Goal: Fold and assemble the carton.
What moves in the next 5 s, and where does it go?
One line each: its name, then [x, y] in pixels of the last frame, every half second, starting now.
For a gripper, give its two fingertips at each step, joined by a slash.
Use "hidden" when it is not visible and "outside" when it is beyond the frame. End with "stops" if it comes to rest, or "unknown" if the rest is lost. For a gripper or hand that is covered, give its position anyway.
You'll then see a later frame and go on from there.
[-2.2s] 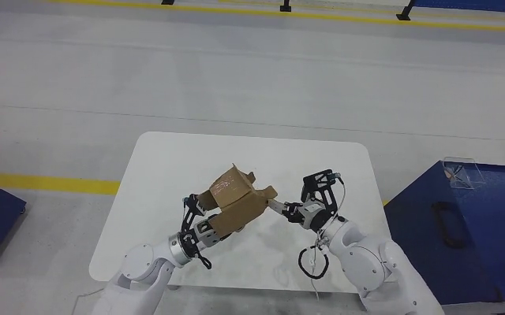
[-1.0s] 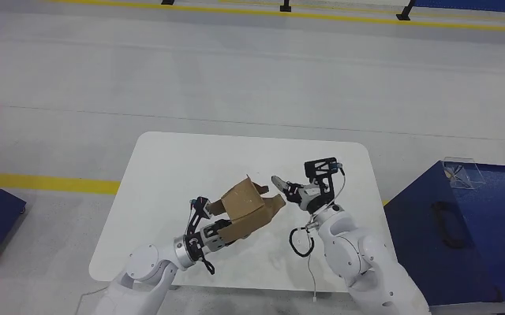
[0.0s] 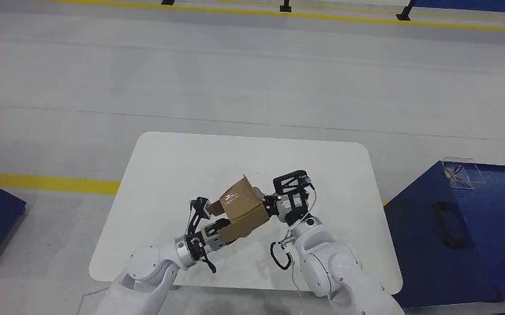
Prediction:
robot's right gripper: [250, 191]/[297, 176] [280, 184]/[320, 182] [270, 200]/[300, 196] [270, 198]/[301, 191] [265, 203]/[299, 193] [267, 200]/[300, 192] [266, 203]/[299, 194] [262, 204]/[297, 193] [260, 198]/[292, 191] [260, 206]/[290, 199] [294, 178]/[324, 180]

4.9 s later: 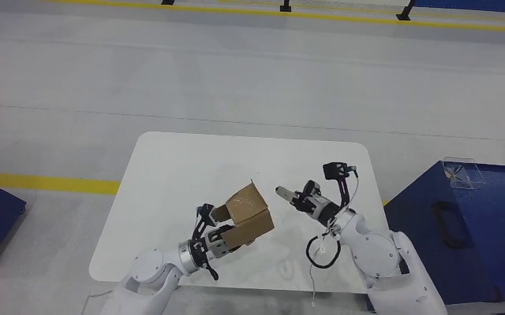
brown cardboard carton: [247, 214] [259, 210] [262, 209] [282, 230] [296, 230] [263, 222] [260, 227] [258, 231] [256, 235] stops
robot's left gripper: [256, 225]/[256, 225] [269, 221]/[269, 220] [269, 221]/[269, 220] [291, 243]/[291, 242] [309, 247]/[308, 247] [279, 229]/[279, 228] [264, 236]/[263, 236] [286, 236]/[246, 231] [275, 237]/[223, 214] [271, 234]/[219, 212] [231, 251]/[233, 210]
robot's right gripper: [276, 190]/[304, 188] [353, 165]/[382, 176] [353, 166]/[382, 176] [353, 166]/[382, 176] [353, 166]/[382, 176] [353, 166]/[382, 176] [353, 166]/[382, 176] [353, 166]/[382, 176] [353, 166]/[382, 176] [340, 170]/[366, 178] [280, 189]/[313, 187]

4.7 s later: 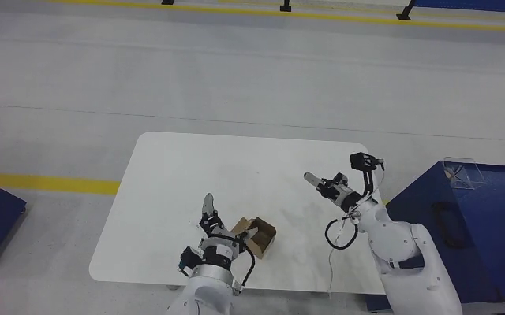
robot's left gripper: [250, 226]/[206, 194] [226, 274]/[237, 230] [219, 280]/[239, 239] [228, 283]/[250, 243] [236, 280]/[260, 241] [240, 281]/[262, 242] [249, 277]/[270, 236] [256, 262]/[273, 221] stops
robot's right gripper: [305, 174]/[334, 180] [272, 200]/[304, 197] [271, 208]/[303, 197] [263, 226]/[293, 207] [262, 229]/[291, 210] [263, 228]/[293, 208] [274, 213]/[304, 198] [312, 224]/[336, 206] [289, 238]/[315, 220] [268, 228]/[297, 211] [283, 211]/[311, 197]

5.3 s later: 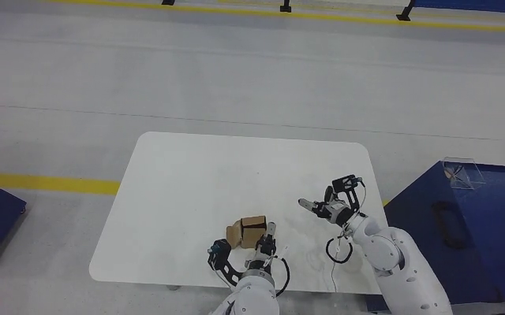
robot's left gripper: [256, 262]/[273, 221] [256, 262]/[273, 221] [251, 252]/[264, 221] [243, 251]/[259, 223] [242, 251]/[241, 226] [238, 252]/[236, 229] [239, 248]/[218, 228] [236, 245]/[215, 227] [229, 242]/[208, 227] [222, 236]/[201, 222] [228, 229]/[208, 223]
robot's right gripper: [298, 201]/[326, 191] [298, 201]/[326, 191] [292, 202]/[322, 193] [289, 202]/[318, 192] [262, 213]/[294, 195] [255, 216]/[287, 198] [253, 220]/[286, 200] [249, 225]/[282, 204] stops

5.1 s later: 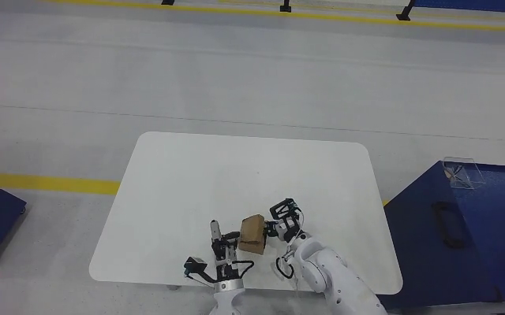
brown cardboard carton: [253, 235] [267, 237] [267, 237] [267, 237] [272, 234] stops
robot's left gripper: [230, 230]/[212, 222] [245, 235]/[231, 224] [239, 232]/[229, 218] [247, 247]/[264, 225] [256, 242]/[268, 224] [262, 239]/[272, 227] stops
robot's right gripper: [253, 220]/[287, 202] [280, 203]/[316, 193] [281, 204]/[317, 194] [284, 204]/[321, 195] [282, 207]/[319, 198] [290, 202]/[327, 194] [281, 211]/[317, 199] [276, 215]/[311, 201] [279, 211]/[315, 199] stops

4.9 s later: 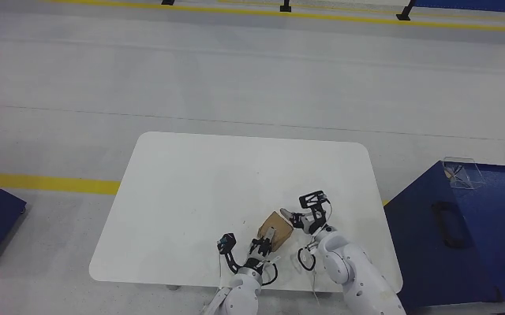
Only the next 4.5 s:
brown cardboard carton: [275, 232] [274, 232] [274, 230] [275, 230] [271, 232] [270, 233] [277, 229] [279, 222] [274, 225] [269, 230]
robot's left gripper: [261, 241]/[272, 227] [260, 241]/[272, 227] [258, 236]/[272, 220] [248, 224]/[278, 222] [247, 227]/[282, 259] [250, 224]/[284, 252] [263, 227]/[282, 241] [265, 221]/[278, 221] [264, 236]/[276, 229] [240, 224]/[277, 227]
robot's right gripper: [279, 211]/[314, 199] [276, 216]/[310, 201] [277, 212]/[311, 199] [281, 207]/[316, 197] [269, 211]/[302, 197] [279, 195]/[314, 187] [313, 180]/[349, 182] [334, 178]/[367, 186] [326, 183]/[358, 189] [320, 185]/[350, 190]

